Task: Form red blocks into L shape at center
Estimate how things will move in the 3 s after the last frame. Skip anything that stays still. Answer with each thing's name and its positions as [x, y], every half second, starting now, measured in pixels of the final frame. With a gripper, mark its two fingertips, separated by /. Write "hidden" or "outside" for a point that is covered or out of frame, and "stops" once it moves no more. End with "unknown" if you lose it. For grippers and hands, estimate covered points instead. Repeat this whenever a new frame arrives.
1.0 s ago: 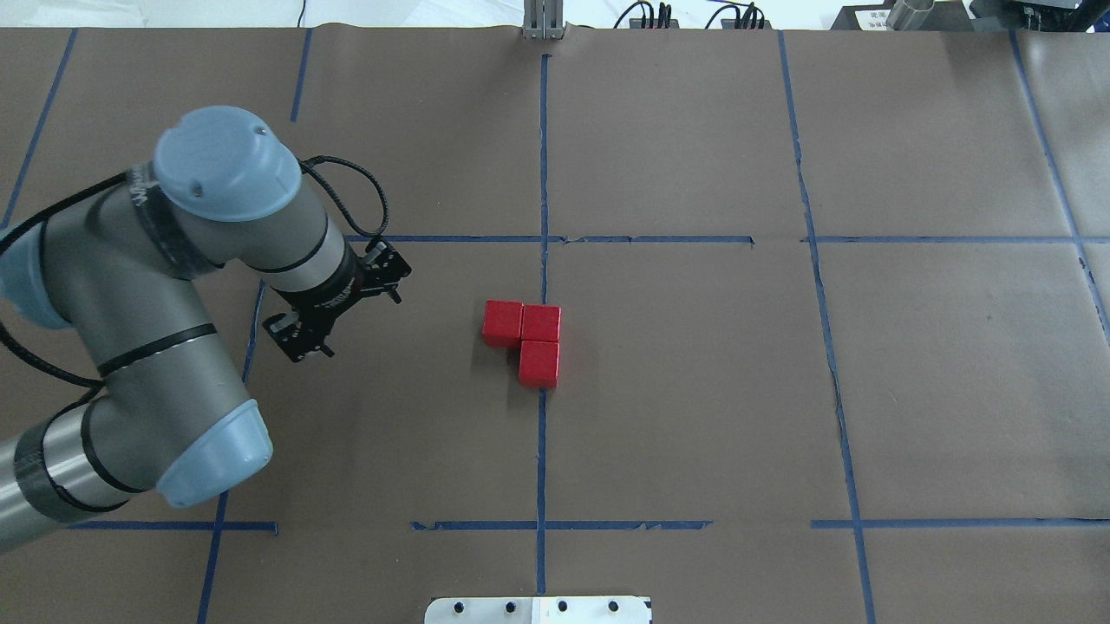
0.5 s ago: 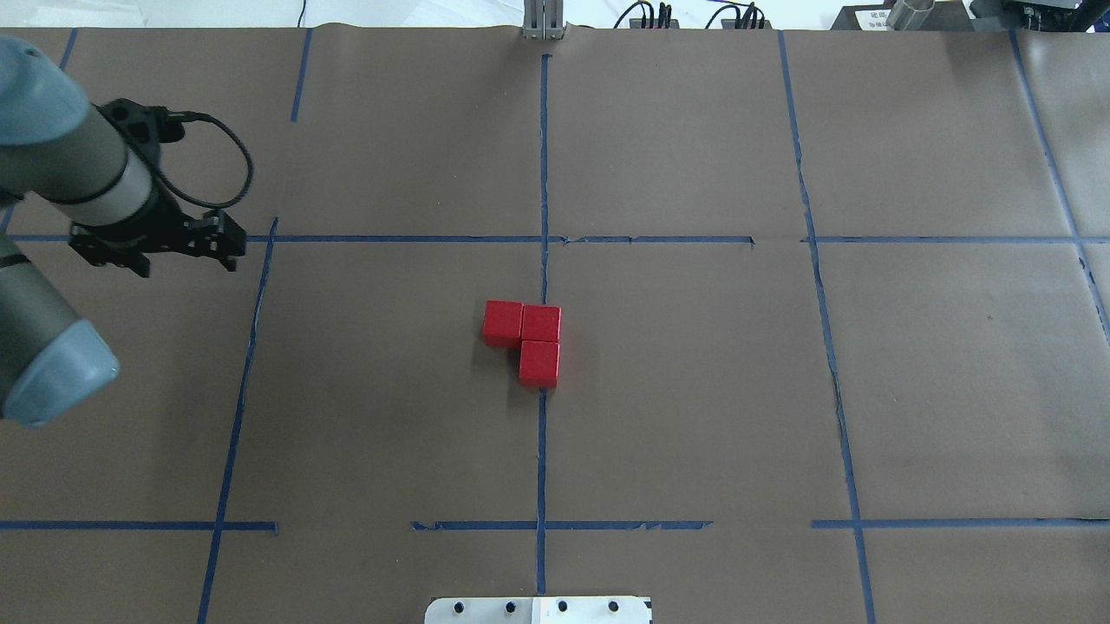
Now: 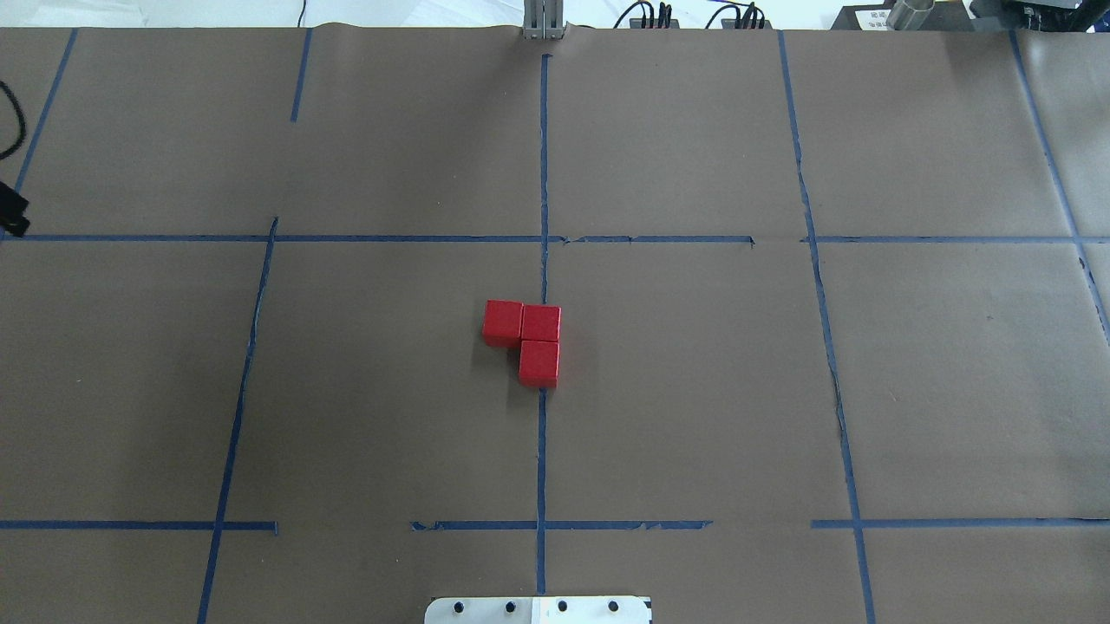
robot's left gripper: outside/[9, 233] outside outside stops

